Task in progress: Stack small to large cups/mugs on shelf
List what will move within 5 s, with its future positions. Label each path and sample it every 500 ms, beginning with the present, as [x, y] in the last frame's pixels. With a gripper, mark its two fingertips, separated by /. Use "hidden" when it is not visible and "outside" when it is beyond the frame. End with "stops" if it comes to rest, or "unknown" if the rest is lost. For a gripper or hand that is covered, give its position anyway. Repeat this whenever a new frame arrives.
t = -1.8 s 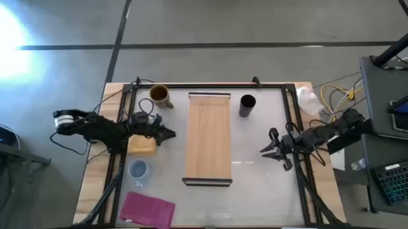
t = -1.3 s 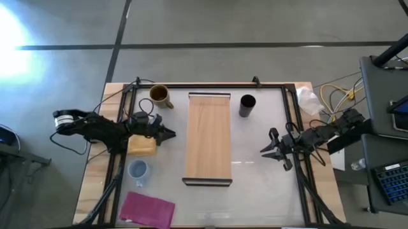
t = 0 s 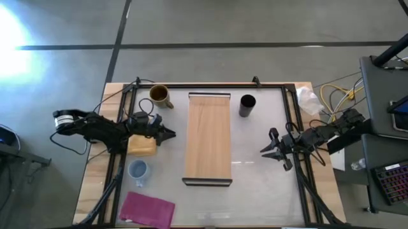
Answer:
robot's left gripper: [176, 133]/[176, 135] [176, 133]/[176, 135] [176, 133]/[176, 135] [176, 133]/[177, 135] [182, 125]/[182, 126] [187, 117]/[187, 118] [164, 117]/[164, 118] [165, 122]/[165, 123] [143, 138]/[144, 141] [125, 153]/[130, 156] [130, 163]/[135, 166]
robot's right gripper: [262, 156]/[261, 153] [266, 151]/[264, 148] [270, 145]/[269, 142] [270, 144]/[268, 140] [269, 142]/[268, 139] [270, 142]/[269, 139] [269, 137]/[268, 134] [268, 130]/[268, 128] stops

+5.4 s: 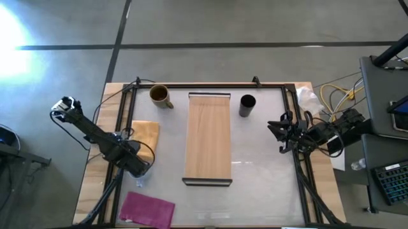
light blue mug: [139, 171] [141, 173] [151, 164] [162, 152] [180, 146] [197, 148] [206, 152] [207, 157] [206, 164] stops
robot's left gripper: [129, 165]/[134, 168] [133, 167]/[138, 169] [139, 166]/[139, 167] [152, 148]/[152, 148] [182, 131]/[182, 131] [200, 135]/[200, 135] [210, 140]/[210, 140] [212, 145]/[212, 145] [210, 153]/[210, 153] stops
robot's right gripper: [268, 125]/[268, 122] [268, 125]/[268, 122] [268, 125]/[268, 122] [268, 125]/[268, 123] [267, 127]/[266, 125] [263, 132]/[263, 130] [258, 135]/[257, 132] [262, 123]/[261, 122] [245, 141]/[244, 139] [225, 154]/[225, 154] [223, 164]/[223, 164]

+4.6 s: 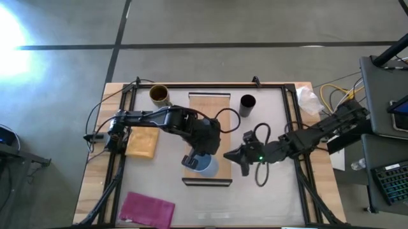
robot's left gripper: [210, 153]/[210, 153] [210, 155]/[210, 155] [212, 155]/[212, 155] [212, 155]/[212, 155] [213, 152]/[212, 153] [214, 150]/[212, 153] [216, 151]/[215, 153] [218, 150]/[217, 153] [203, 139]/[203, 142] [206, 145]/[205, 148] [209, 145]/[209, 148]
robot's right gripper: [224, 157]/[224, 157] [224, 165]/[224, 165] [225, 167]/[225, 167] [220, 167]/[220, 167] [221, 167]/[221, 167] [221, 166]/[221, 166] [219, 166]/[219, 166] [219, 167]/[219, 167] [221, 161]/[221, 161] [222, 159]/[222, 159] [222, 162]/[222, 162]

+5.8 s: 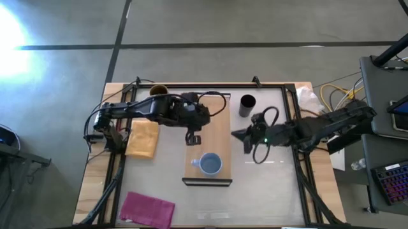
robot's left gripper: [203, 117]/[203, 120] [181, 85]/[182, 88] [152, 81]/[157, 83] [151, 88]/[156, 91] [150, 87]/[154, 89] [150, 89]/[154, 92] [152, 90]/[156, 92] [149, 85]/[153, 87] [145, 89]/[150, 91] [150, 89]/[153, 91] [152, 89]/[153, 90]
robot's right gripper: [232, 132]/[232, 132] [244, 120]/[245, 119] [251, 119]/[255, 116] [250, 113]/[254, 111] [249, 111]/[252, 109] [249, 111]/[252, 109] [249, 109]/[252, 108] stops

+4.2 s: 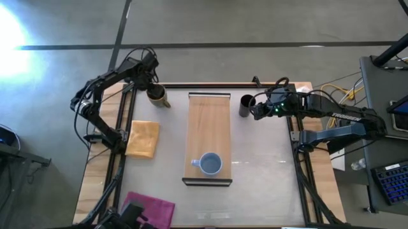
brown mug: [157, 95] [159, 95] [160, 98] [160, 101] [161, 103] [170, 103] [180, 105] [193, 120] [202, 127] [207, 130] [207, 128]
robot's left gripper: [146, 90]/[150, 92] [153, 89]/[153, 89] [153, 91]/[154, 92] [154, 91]/[154, 91] [157, 94]/[157, 94] [159, 89]/[159, 89] [176, 92]/[176, 92] [189, 106]/[189, 106] [200, 112]/[200, 112] [207, 116]/[207, 116] [209, 114]/[209, 115]
robot's right gripper: [249, 108]/[253, 107] [250, 107]/[253, 107] [250, 106]/[253, 106] [250, 106]/[253, 106] [250, 106]/[253, 106] [250, 106]/[253, 106] [249, 108]/[253, 107] [245, 104]/[248, 103] [227, 109]/[230, 108] [226, 110]/[228, 109] [225, 112]/[227, 111]

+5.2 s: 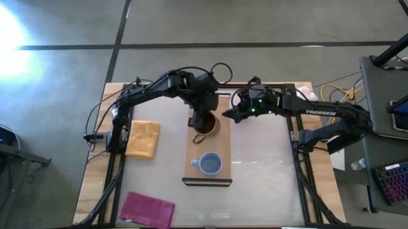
robot's left gripper: [210, 113]/[210, 114] [210, 118]/[210, 119] [212, 120]/[212, 120] [213, 117]/[213, 119] [216, 117]/[215, 119] [216, 114]/[216, 116] [219, 110]/[218, 114] [214, 99]/[214, 105] [202, 104]/[202, 110] [205, 108]/[205, 113] [203, 111]/[203, 116]
robot's right gripper: [221, 114]/[223, 113] [216, 116]/[218, 115] [217, 116]/[219, 115] [217, 117]/[219, 116] [217, 117]/[219, 116] [218, 118]/[220, 117] [219, 119]/[220, 118] [219, 119]/[220, 117] [219, 121]/[221, 120] [220, 128]/[222, 126] [223, 125]/[225, 123]

